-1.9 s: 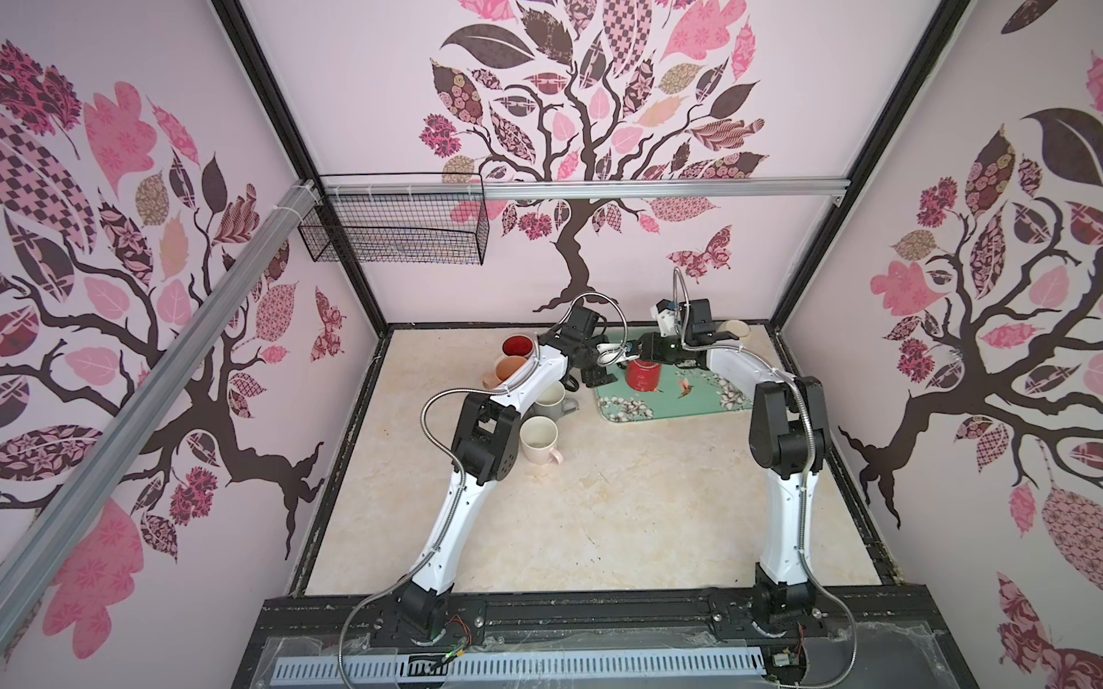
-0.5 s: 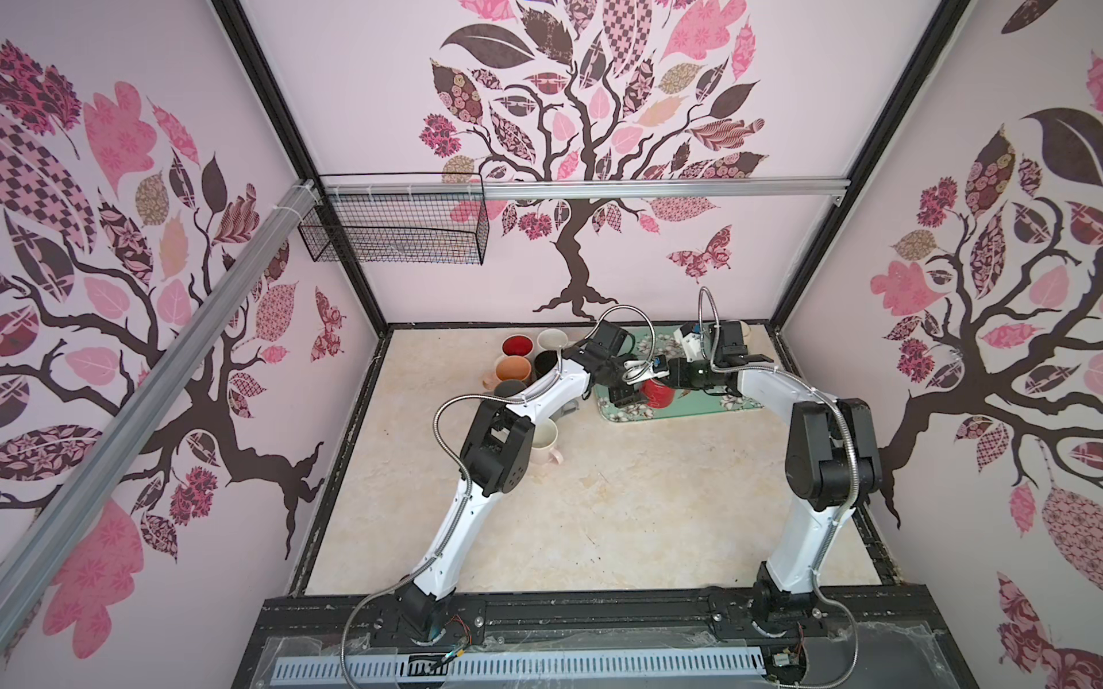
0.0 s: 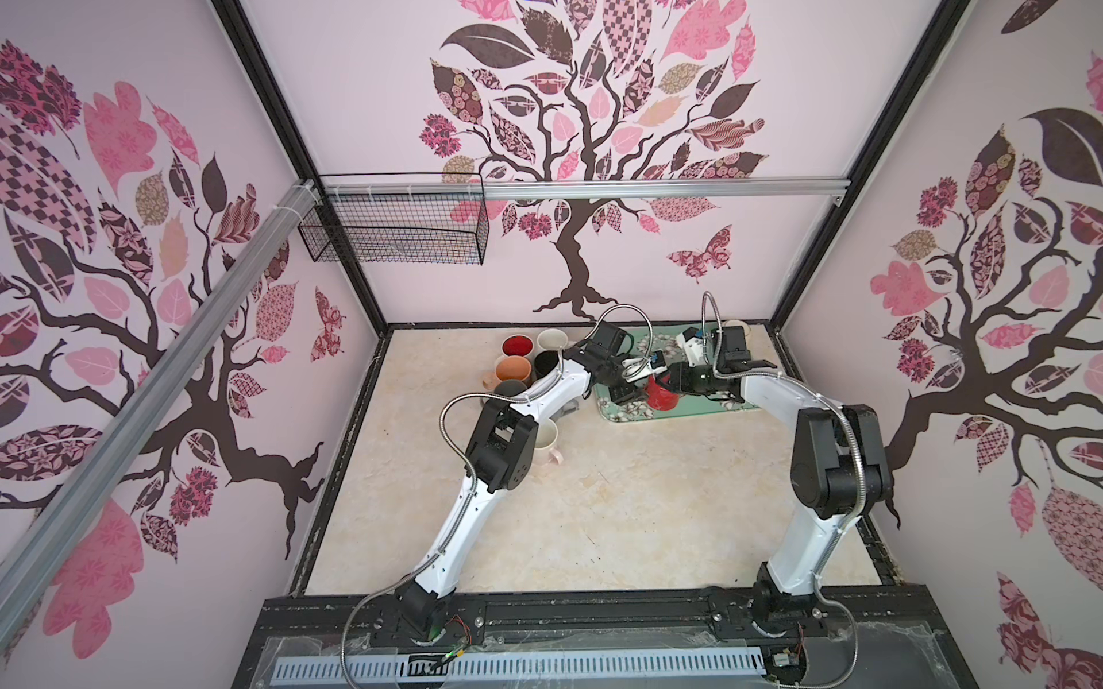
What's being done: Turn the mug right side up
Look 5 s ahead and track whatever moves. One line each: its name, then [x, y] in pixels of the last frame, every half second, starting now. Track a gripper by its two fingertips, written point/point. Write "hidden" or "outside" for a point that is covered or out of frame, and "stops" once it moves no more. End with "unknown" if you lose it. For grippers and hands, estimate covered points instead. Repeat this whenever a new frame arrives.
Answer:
red mug with black handle: [662, 391] [662, 391] [662, 394] [663, 398] [664, 390] [653, 349] [645, 314] [635, 303] [624, 310] [622, 319] [620, 325]
robot's left gripper: [638, 374]/[643, 396] [640, 362]/[644, 386] [644, 386]/[645, 395] [645, 393]/[646, 397] [646, 390]/[649, 393] [646, 378]/[649, 381] [624, 317]/[627, 318] [635, 322]/[636, 322] [639, 326]/[640, 327] [640, 343]/[641, 343] [639, 340]/[640, 340]
robot's right gripper: [655, 381]/[667, 383] [656, 380]/[667, 382] [656, 381]/[667, 383] [664, 384]/[678, 388] [671, 379]/[683, 385] [678, 377]/[688, 385] [664, 366]/[667, 372] [654, 353]/[650, 360] [650, 350]/[646, 357] [630, 364]/[640, 360] [624, 373]/[637, 365]

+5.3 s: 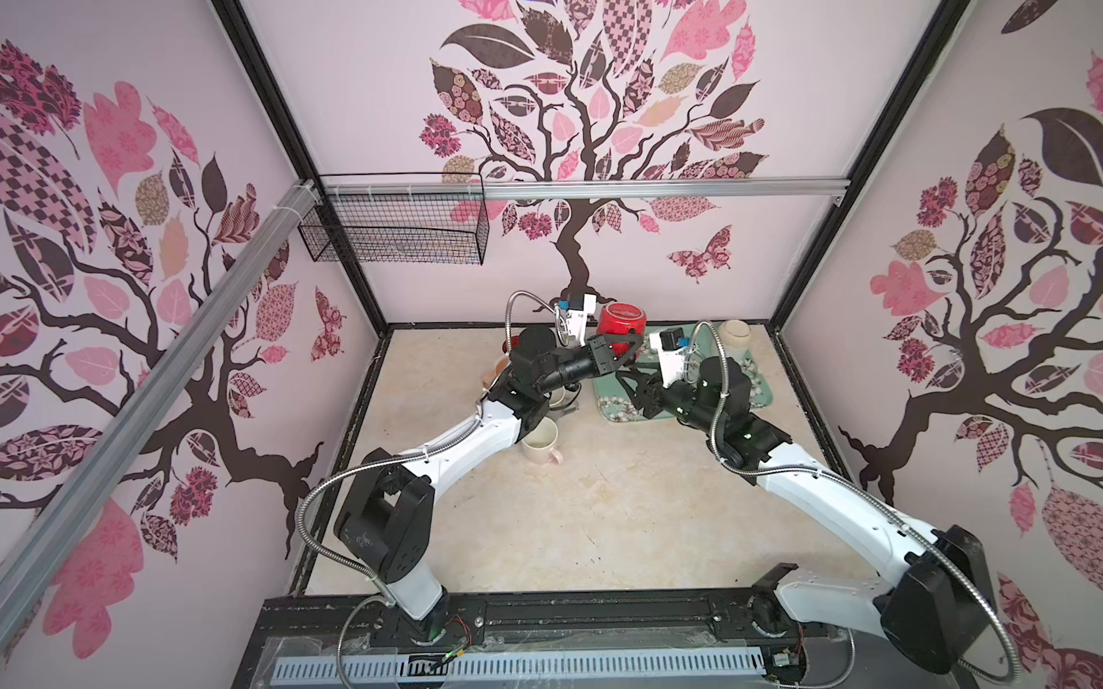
red mug with black handle: [620, 327] [620, 327] [616, 330] [611, 334] [609, 346] [607, 364] [599, 396] [594, 425] [591, 442] [586, 452] [569, 439]
robot's left gripper: [640, 341]/[641, 341] [639, 340]/[640, 339] [639, 341]/[640, 341] [635, 342]/[636, 342] [624, 349]/[629, 347] [603, 355]/[613, 359] [586, 393]/[589, 416] [597, 404]/[594, 429] [603, 408]/[599, 433] [610, 431]/[609, 436] [610, 427]/[609, 432]
robot's right gripper: [616, 373]/[629, 366] [620, 367]/[634, 360] [620, 364]/[633, 358] [621, 362]/[626, 359] [620, 370]/[625, 368] [615, 373]/[620, 370] [615, 408]/[619, 403] [611, 428]/[614, 422] [611, 441]/[613, 435] stops

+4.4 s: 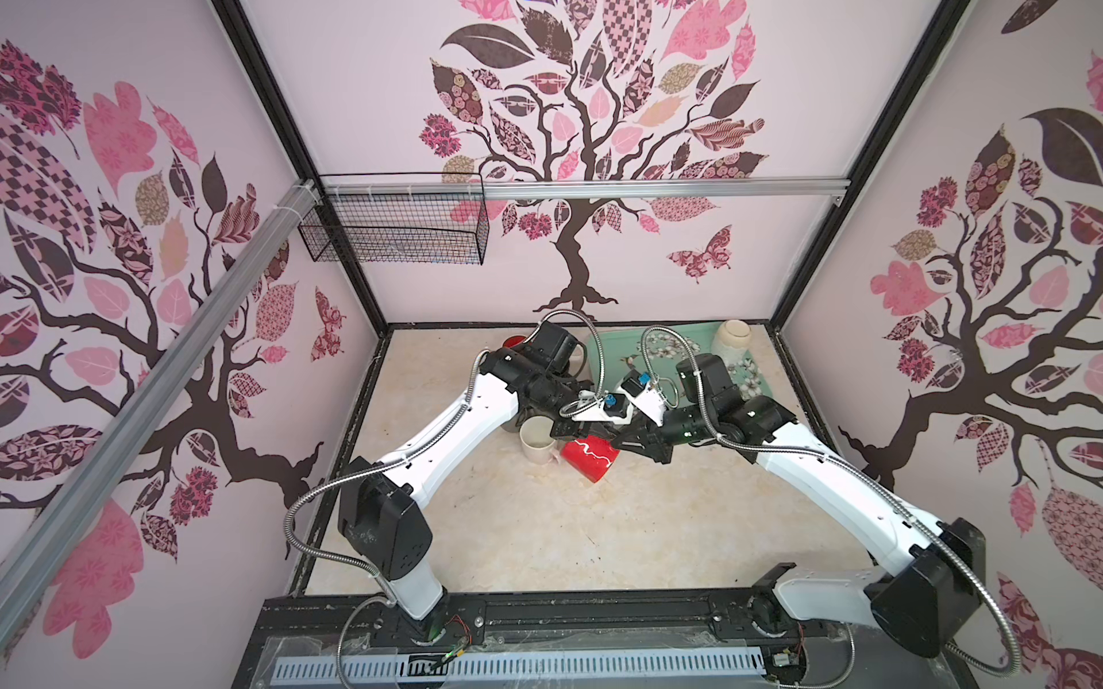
red mug with black handle: [589, 455] [573, 442] [556, 428] [539, 415] [495, 410] [500, 431] [499, 434] [499, 438] [503, 442] [515, 448] [522, 451]
robot's left gripper: [610, 431]/[609, 435] [610, 427]/[609, 432] [597, 418]/[598, 422] [529, 386]/[532, 389] [471, 390]/[475, 391] [479, 409]/[483, 410] [477, 413]/[481, 414] [481, 416]/[484, 417] [486, 418]/[489, 419] [506, 422]/[509, 424] [510, 421]/[513, 424]
robot's right gripper: [611, 444]/[613, 439] [612, 439]/[614, 433] [613, 413]/[622, 399] [604, 417]/[612, 409] [598, 420]/[607, 413] [594, 435]/[602, 428] [531, 456]/[540, 445] [503, 440]/[512, 426] [505, 435]/[513, 421] [501, 416]/[509, 400] [515, 427]/[521, 412]

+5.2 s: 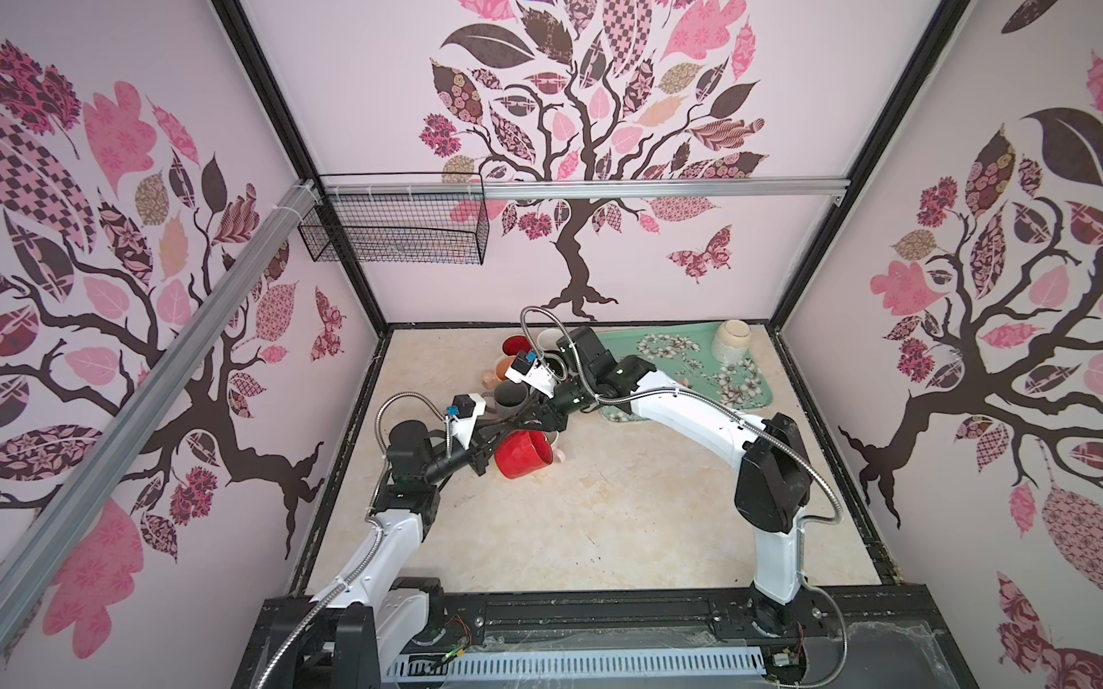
red mug with black handle: [522, 451] [519, 451] [515, 450] [520, 446] [514, 452] [496, 463] [484, 463] [474, 458] stops
robot's left gripper: [511, 422]/[513, 424] [509, 422]/[512, 425] [503, 413]/[511, 421] [485, 401]/[502, 415] [389, 379]/[410, 370] [391, 406]/[403, 391] [401, 404]/[412, 390] [404, 410]/[415, 396] [408, 419]/[419, 405] [411, 422]/[419, 410] [429, 439]/[430, 437]
robot's right gripper: [515, 426]/[517, 418] [510, 427]/[512, 422] [508, 423]/[510, 418] [512, 419]/[516, 415] [482, 439]/[486, 433] [473, 460]/[476, 454] [464, 449]/[467, 443] [447, 447]/[452, 438] [441, 456]/[446, 444] [437, 451]/[442, 440] [432, 449]/[438, 436]

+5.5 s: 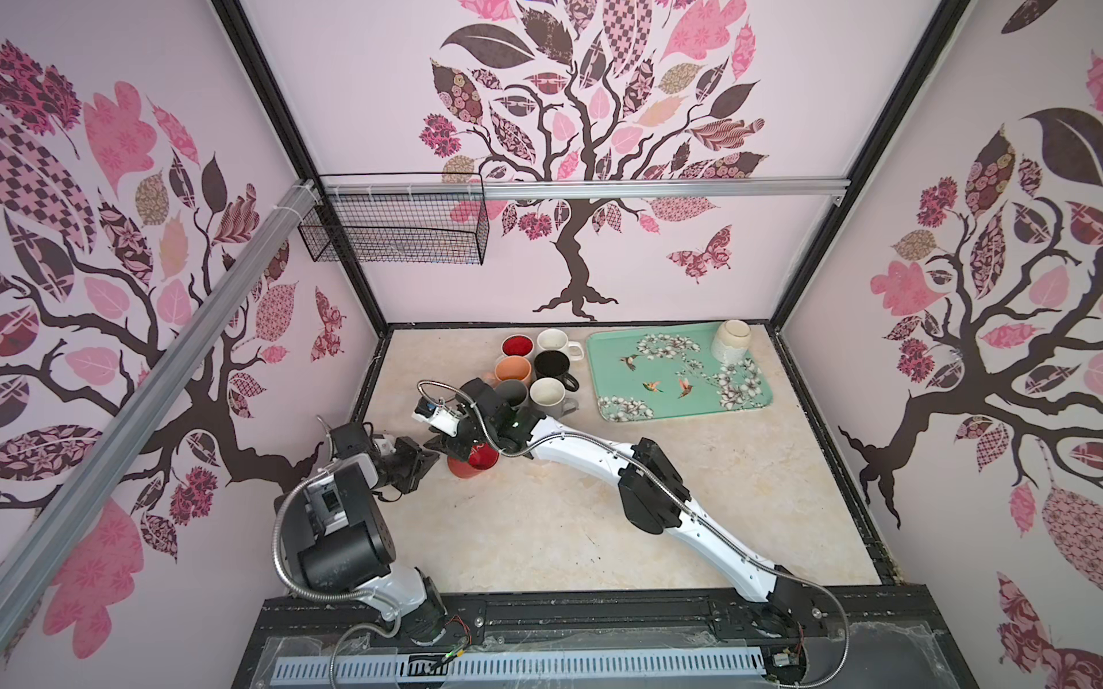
red mug with black handle: [472, 458] [472, 463] [488, 473] [505, 475] [505, 475] [505, 474] [508, 463] [512, 459] [512, 458] [511, 455] [508, 446]
robot's left gripper: [438, 456]/[438, 455] [436, 468]/[436, 467] [440, 470]/[440, 469] [451, 477]/[451, 476] [465, 497]/[466, 496] [505, 501]/[506, 500] [494, 485]/[495, 484] [493, 466]/[493, 465] [491, 470]/[492, 469] [519, 490]/[519, 489] [517, 469]/[517, 468]
robot's right gripper: [426, 450]/[431, 435] [419, 456]/[427, 437] [424, 465]/[434, 445] [450, 452]/[463, 434] [488, 420]/[505, 402] [551, 420]/[570, 404] [579, 414]/[599, 401] [582, 412]/[602, 399] [621, 372]/[645, 365] [718, 350]/[742, 358] [729, 316]/[752, 326]

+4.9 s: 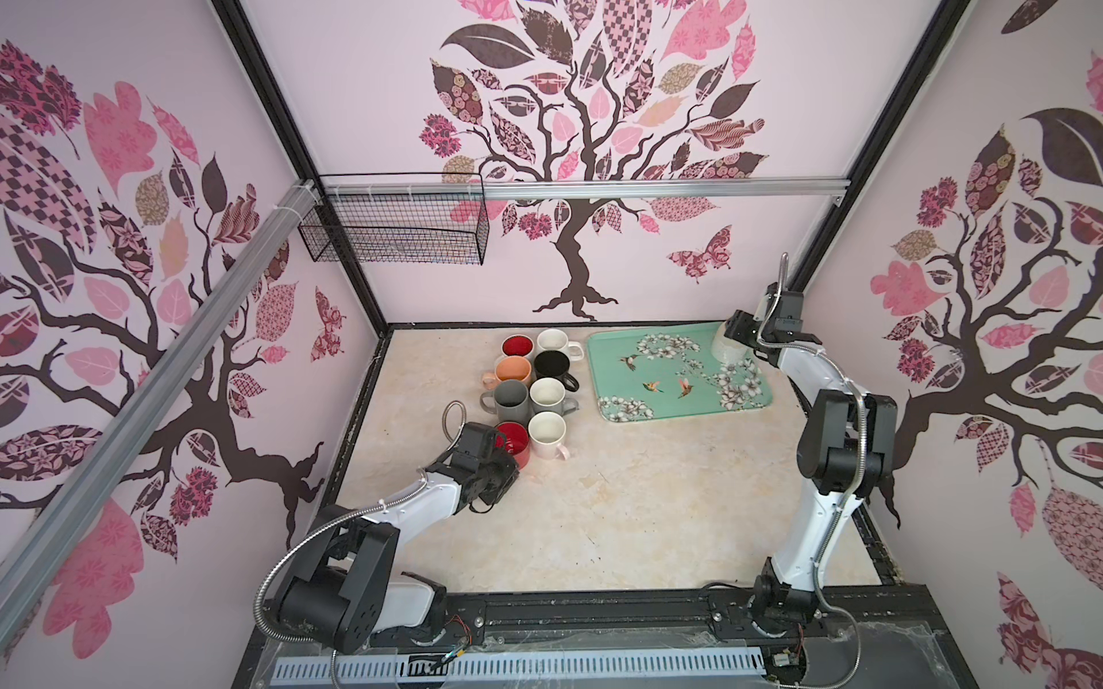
cream and beige mug: [731, 343] [730, 344] [729, 344] [708, 376] [693, 393] [693, 393] [683, 393] [667, 397] stops
robot's left gripper: [517, 475]/[518, 474] [516, 465]/[517, 464] [506, 461]/[512, 458] [503, 428]/[510, 426] [610, 425]/[617, 428] [661, 421]/[667, 425] [638, 390]/[645, 396] [632, 396]/[638, 410] [619, 384]/[626, 405] [633, 386]/[638, 403] [632, 389]/[638, 406]
robot's right gripper: [729, 322]/[751, 331] [726, 301]/[751, 309] [718, 311]/[738, 318] [699, 342]/[713, 347] [694, 355]/[713, 364] [699, 363]/[713, 370] [669, 361]/[680, 365] [635, 364]/[647, 366] [673, 368]/[689, 375] [674, 382]/[690, 389] [670, 385]/[685, 391]

